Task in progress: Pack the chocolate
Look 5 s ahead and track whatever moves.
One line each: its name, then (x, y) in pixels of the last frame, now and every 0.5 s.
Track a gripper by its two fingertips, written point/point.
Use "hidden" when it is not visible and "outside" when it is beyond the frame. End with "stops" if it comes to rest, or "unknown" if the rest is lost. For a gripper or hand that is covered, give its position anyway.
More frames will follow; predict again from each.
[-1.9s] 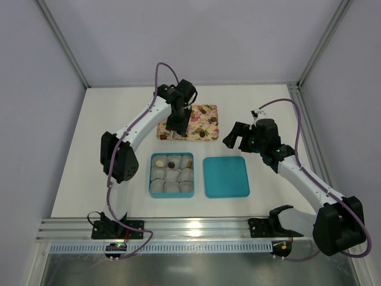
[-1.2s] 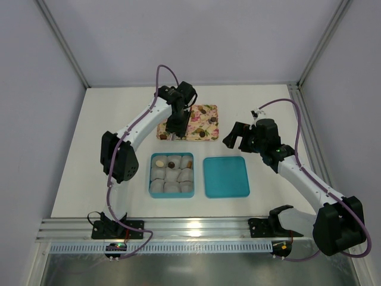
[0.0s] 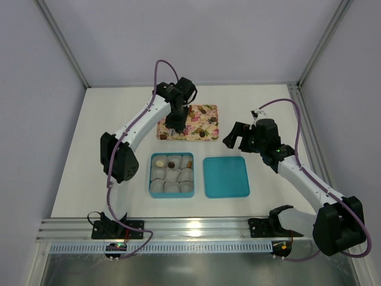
metal tongs: (177, 127) (174, 127) (163, 136) (152, 152) (146, 166) (143, 175) (145, 178) (146, 177) (154, 149) (162, 132) (161, 131)
small dark brown chocolate: hidden hidden hidden (162, 149) (159, 159) (157, 168) (158, 172) (156, 175) stops
robot's left gripper: (175, 132)/(180, 133) (172, 132)/(177, 133) (163, 139)/(168, 140) (149, 155)/(154, 156) (142, 169)/(147, 170) (140, 178)/(145, 179) (141, 181)/(147, 182) (140, 179)/(148, 180) (147, 151)/(156, 152) (156, 136)/(165, 138) (155, 135)/(164, 137)

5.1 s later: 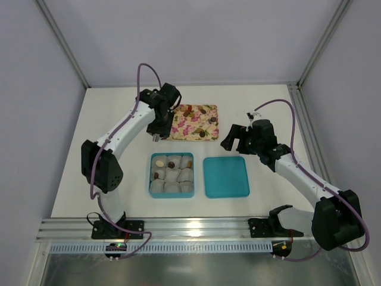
metal tongs: (161, 131) (161, 132) (161, 135) (162, 134) (163, 130) (163, 132) (160, 140) (157, 158) (155, 172) (157, 177) (158, 176)
oval brown chocolate: hidden hidden hidden hidden hidden hidden (169, 138) (170, 151) (171, 165) (173, 173) (173, 178)
robot's left gripper: (155, 136)/(164, 138) (156, 137)/(164, 139) (158, 140)/(166, 141) (159, 140)/(166, 141) (161, 135)/(168, 136) (161, 134)/(167, 135) (156, 141)/(162, 142) (152, 160)/(159, 161) (151, 176)/(157, 177) (153, 180)/(160, 181) (152, 179)/(161, 181)

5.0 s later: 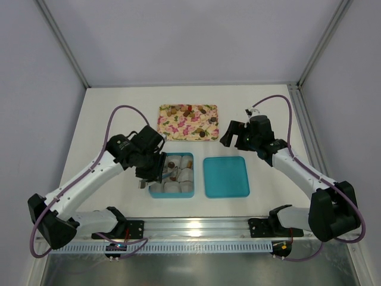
metal tongs: (158, 177) (163, 160) (179, 128) (179, 116) (180, 116) (181, 119) (181, 120) (177, 118) (172, 125) (169, 140) (167, 167)
rectangular brown chocolate: (186, 113) (186, 113) hidden hidden hidden hidden hidden hidden hidden (181, 134) (182, 160)
robot's left gripper: (152, 179)/(161, 181) (156, 163)/(165, 164) (173, 128)/(182, 129) (174, 121)/(182, 123) (177, 120)/(184, 122) (178, 121)/(184, 123) (178, 122)/(183, 123) (176, 120)/(180, 121) (170, 127)/(175, 128) (166, 143)/(171, 144) (160, 170)/(165, 172)

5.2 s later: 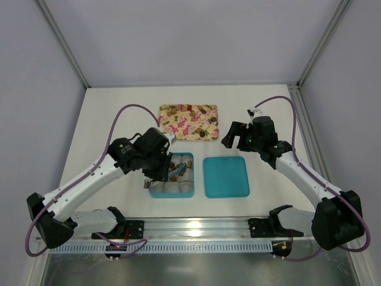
metal tongs: (166, 176) (169, 177) (172, 178) (171, 171) (178, 145) (185, 119) stops
robot's left gripper: (162, 178)/(167, 179) (168, 179)/(173, 181) (166, 179)/(174, 181) (165, 171)/(173, 174) (162, 141)/(172, 143) (180, 121)/(188, 122) (183, 121)/(191, 123) (185, 121)/(192, 123) (186, 122)/(191, 123) (185, 121)/(190, 122) (183, 120)/(187, 121)

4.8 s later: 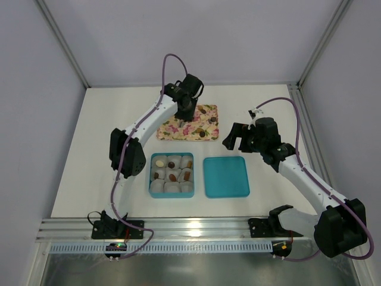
metal tongs: (188, 117) (186, 121) (181, 126) (182, 132) (183, 134) (183, 131) (184, 129) stops
robot's left gripper: (184, 120)/(188, 121) (181, 123)/(187, 125) (175, 129)/(183, 132) (177, 135)/(185, 138) (178, 138)/(185, 140) (179, 135)/(184, 136) (180, 131)/(185, 133) (179, 132)/(185, 135) (178, 133)/(184, 136) (178, 134)/(183, 135) (178, 131)/(182, 133)

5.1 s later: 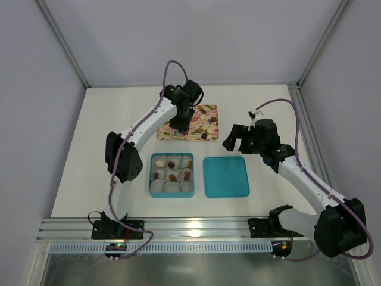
metal tongs: (182, 127) (180, 126) (172, 133) (162, 144) (152, 160) (145, 172) (144, 178) (145, 182) (145, 184) (145, 186) (144, 187)
round light brown chocolate: hidden hidden hidden hidden (163, 157) (161, 164) (161, 170) (161, 174) (160, 176) (160, 179) (158, 180)
robot's left gripper: (178, 132)/(182, 133) (176, 130)/(180, 131) (169, 137)/(173, 139) (159, 145)/(164, 146) (148, 161)/(153, 162) (142, 174)/(147, 176) (142, 181)/(147, 181) (142, 184)/(147, 185) (142, 186)/(147, 187) (142, 189)/(147, 190) (141, 190)/(146, 190)

